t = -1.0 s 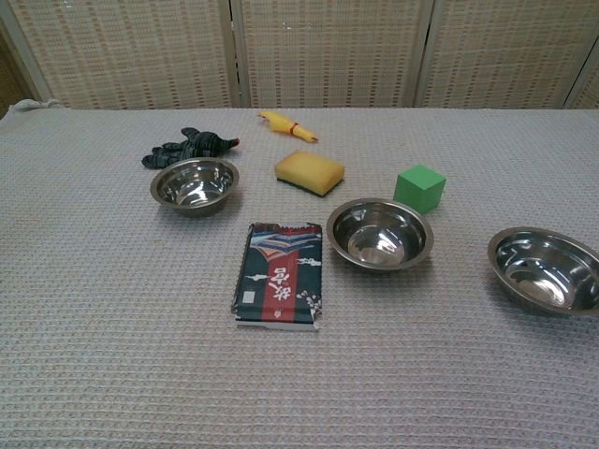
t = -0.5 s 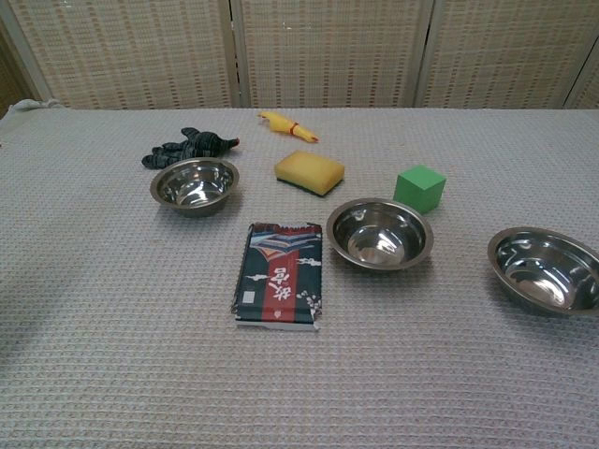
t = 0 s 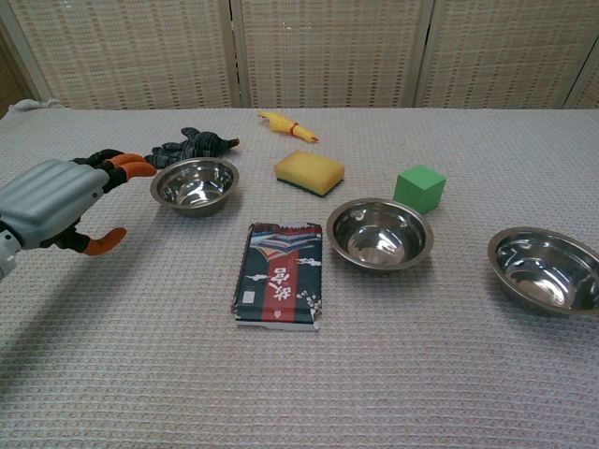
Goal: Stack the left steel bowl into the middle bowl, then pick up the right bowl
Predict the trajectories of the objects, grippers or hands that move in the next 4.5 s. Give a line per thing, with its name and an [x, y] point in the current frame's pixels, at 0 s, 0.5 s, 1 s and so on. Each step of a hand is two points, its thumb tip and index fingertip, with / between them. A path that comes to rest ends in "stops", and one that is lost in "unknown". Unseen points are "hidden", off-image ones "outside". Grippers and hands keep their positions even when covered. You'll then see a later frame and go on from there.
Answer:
steel bowl: [195, 186] [192, 188] [209, 159] [314, 173] [382, 216] [380, 233] stops
steel bowl: [547, 270] [547, 270] [547, 270] [547, 270] [547, 270] [547, 270] [540, 269] [522, 266] [509, 234] [434, 199]
left robot hand: [124, 231]/[154, 172] [156, 222]/[170, 205] [189, 191]/[190, 183] [288, 210]/[289, 201] [348, 246]/[351, 239] [269, 226]/[312, 170] [154, 211]/[195, 152] outside outside outside
right robot hand: outside outside outside outside outside outside outside [511, 300]/[505, 272] [507, 265]/[504, 233] [432, 224]/[432, 192]

